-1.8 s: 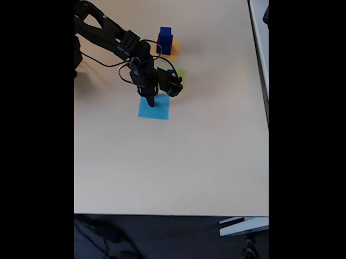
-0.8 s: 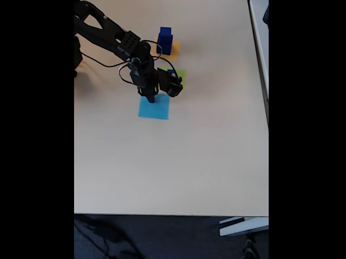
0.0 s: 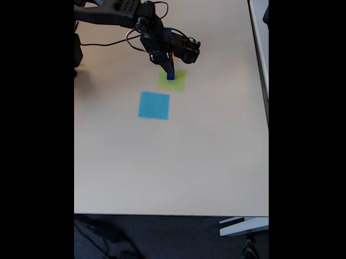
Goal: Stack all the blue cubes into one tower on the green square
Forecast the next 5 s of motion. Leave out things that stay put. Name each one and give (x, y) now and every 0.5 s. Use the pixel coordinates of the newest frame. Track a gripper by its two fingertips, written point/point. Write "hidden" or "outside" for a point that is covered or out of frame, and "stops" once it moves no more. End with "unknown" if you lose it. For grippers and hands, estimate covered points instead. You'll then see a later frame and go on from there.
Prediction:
gripper: (174, 70)/(173, 71) (178, 65)/(178, 66) (174, 69)/(174, 71) (173, 70)/(173, 71) (173, 68)/(173, 69) (173, 68)/(173, 70) (174, 68)/(173, 71) (182, 63)/(182, 68) (203, 43)/(205, 49) (201, 17)/(202, 37) (184, 0)/(180, 25)

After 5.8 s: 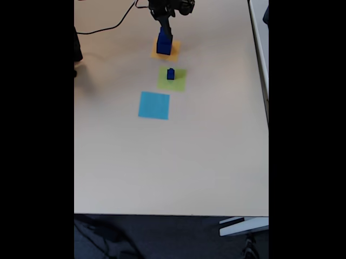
medium blue cube: (165, 35) (165, 35) (165, 35) (166, 35) (168, 35) (171, 35) (174, 38) (169, 65) (162, 85) (157, 93) (154, 97)
gripper: (176, 18)/(174, 40) (169, 23)/(167, 43) (169, 24)/(168, 39) (168, 27)/(167, 41) (168, 29)/(167, 39) (169, 29)/(168, 37) (177, 32)/(178, 40) (169, 58)/(170, 66) (163, 80)/(164, 88) (157, 88)/(157, 96) (155, 93)/(155, 101)

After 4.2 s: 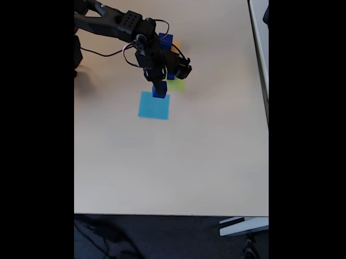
medium blue cube: (159, 90) (155, 95) (154, 98) (156, 100) stops
gripper: (161, 84)/(161, 92) (156, 90)/(156, 98) (155, 93)/(155, 100) (159, 95)/(158, 102) (158, 95)/(157, 103) (158, 97)/(157, 104) (159, 96)/(158, 104) (159, 96)/(157, 108) (166, 87)/(165, 103) (185, 66)/(183, 82) (189, 52)/(187, 67)

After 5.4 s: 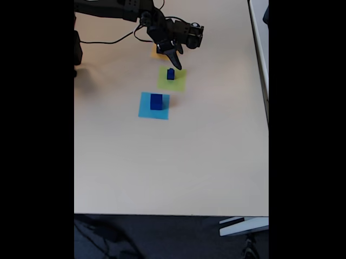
gripper: (184, 55)/(183, 68) (179, 56)/(178, 68) (176, 61)/(175, 74) (175, 63)/(174, 73) (175, 63)/(174, 73) (173, 66)/(172, 74) (173, 67)/(172, 73) (173, 68)/(172, 72) (173, 68)/(173, 70) (173, 68)/(173, 69) (171, 64)/(171, 65)

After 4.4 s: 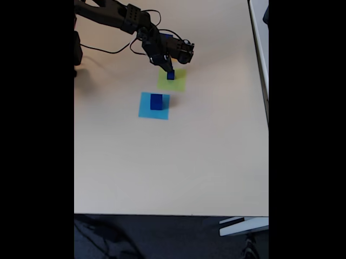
gripper: (173, 68)/(173, 69) (170, 65)/(170, 66) (180, 44)/(180, 45) (181, 34)/(181, 35) (181, 33)/(181, 34) (178, 30)/(178, 32) (172, 31)/(172, 33) (167, 36)/(167, 37) (167, 36)/(167, 37) (166, 37)/(166, 38) (167, 35)/(167, 36)

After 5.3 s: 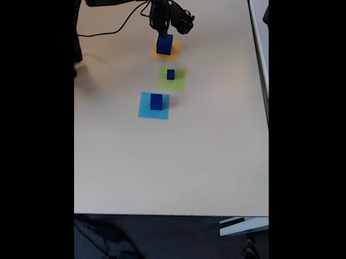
gripper: (167, 35)/(167, 37) (167, 35)/(166, 37) (167, 35)/(166, 37) (167, 36)/(166, 39) (170, 35)/(169, 40) (184, 41)/(184, 52) (177, 62)/(177, 74) (173, 68)/(172, 80) (173, 69)/(173, 80) (173, 68)/(172, 79) (173, 69)/(173, 77)

